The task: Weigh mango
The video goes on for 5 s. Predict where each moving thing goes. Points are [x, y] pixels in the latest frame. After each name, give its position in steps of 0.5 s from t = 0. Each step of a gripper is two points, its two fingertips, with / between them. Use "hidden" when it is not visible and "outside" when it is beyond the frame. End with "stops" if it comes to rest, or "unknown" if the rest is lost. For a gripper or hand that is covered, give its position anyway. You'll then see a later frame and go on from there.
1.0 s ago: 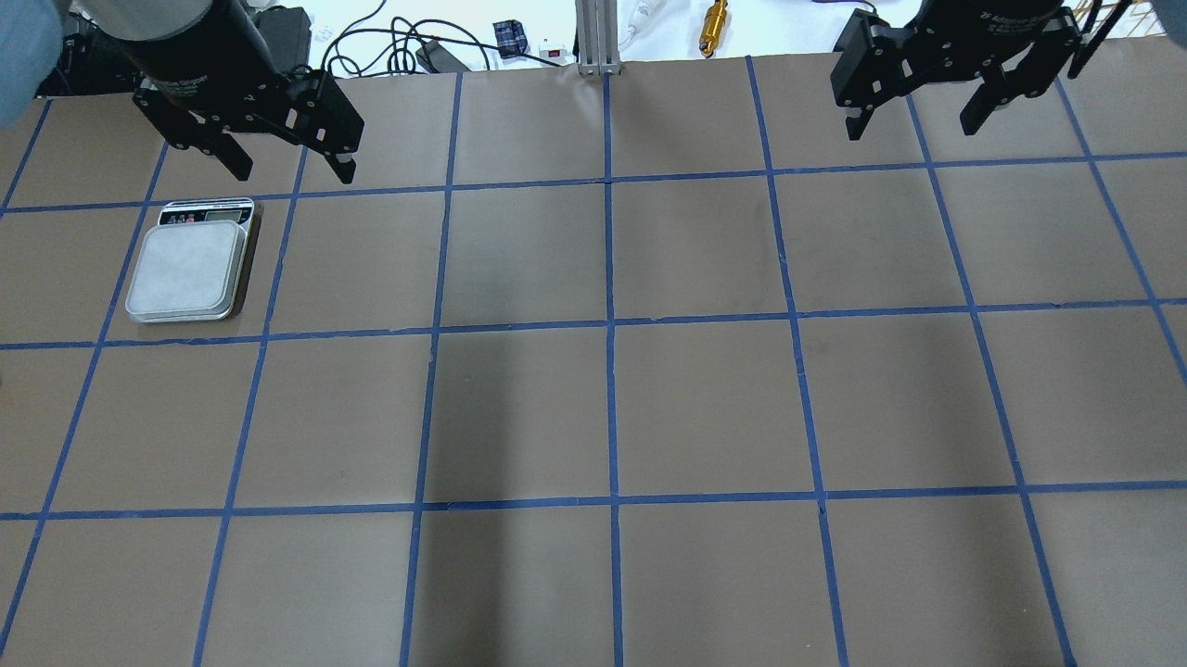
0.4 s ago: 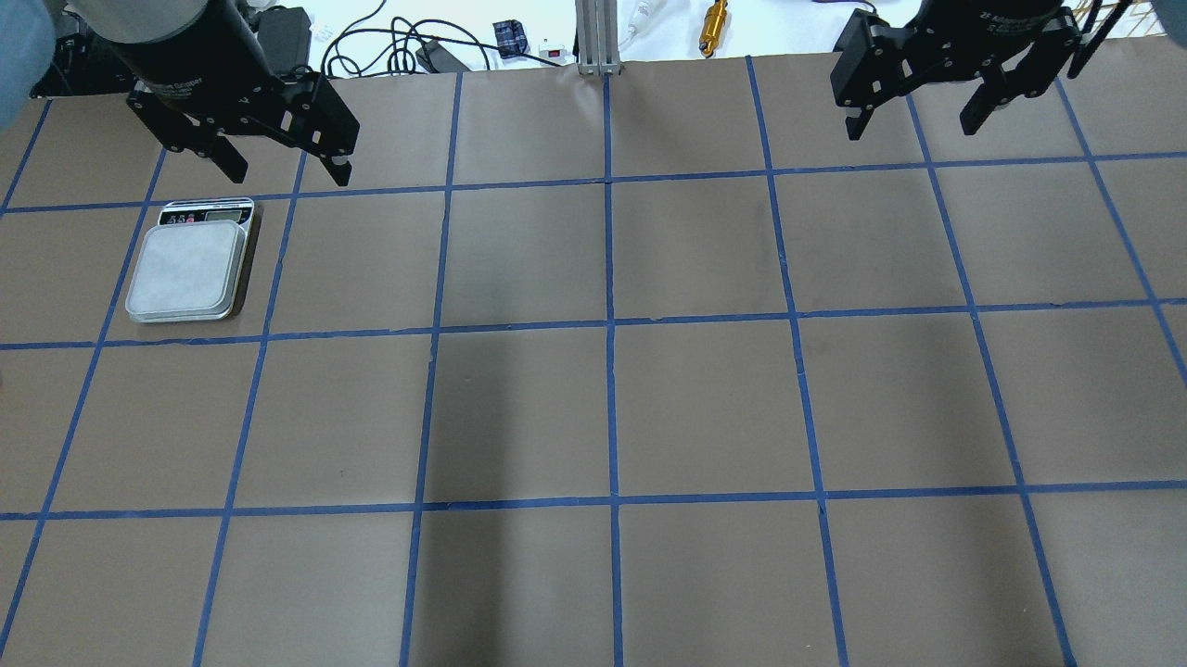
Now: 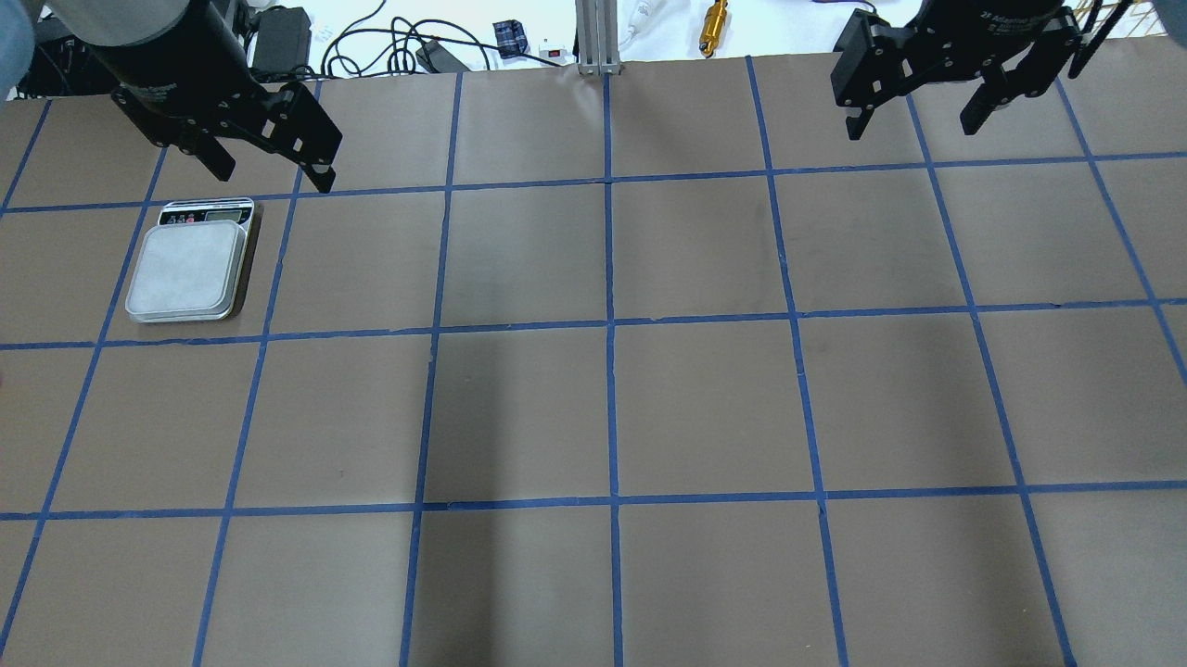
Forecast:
left gripper: [223, 178]/[325, 189] [114, 176]/[204, 205] outside outside outside outside outside outside outside outside outside

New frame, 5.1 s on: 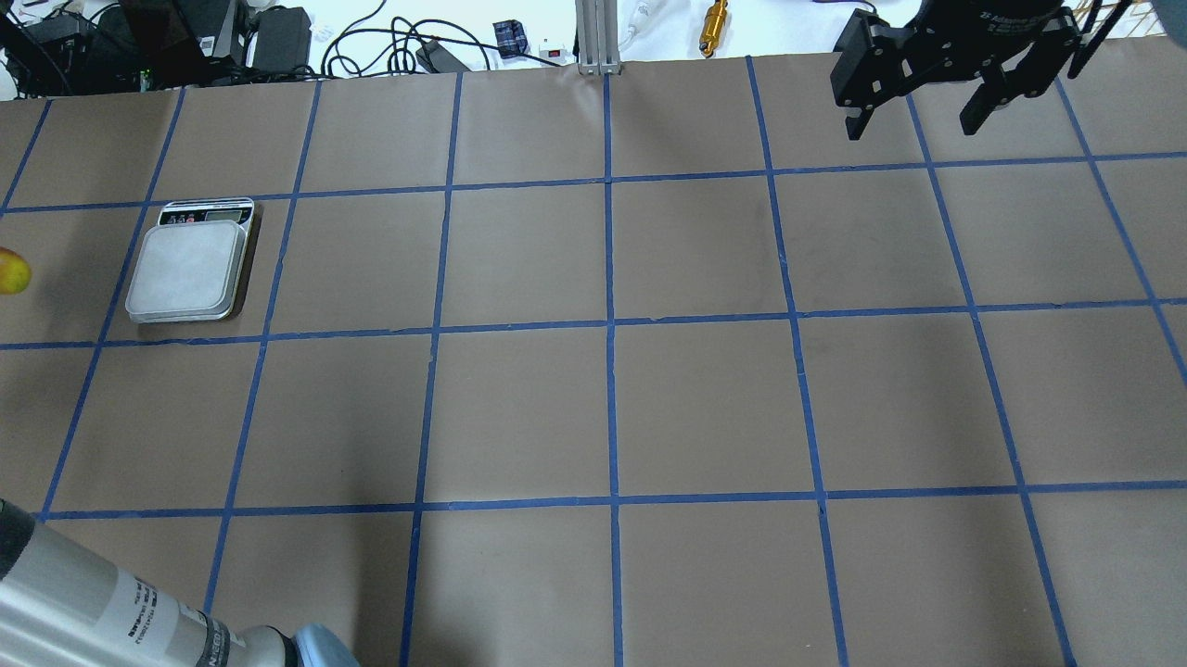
red-yellow mango: [0, 271] [85, 235] [138, 230] [153, 239] [166, 241] stops
left gripper: outside [100, 259]/[100, 198] [143, 259]/[142, 198] [161, 269]/[157, 208] [174, 270]/[172, 211] [173, 273]/[172, 206] [113, 264]/[114, 192] [53, 254]/[56, 178] [4, 248]/[6, 176] [31, 216]/[71, 210] [123, 192]/[211, 222]

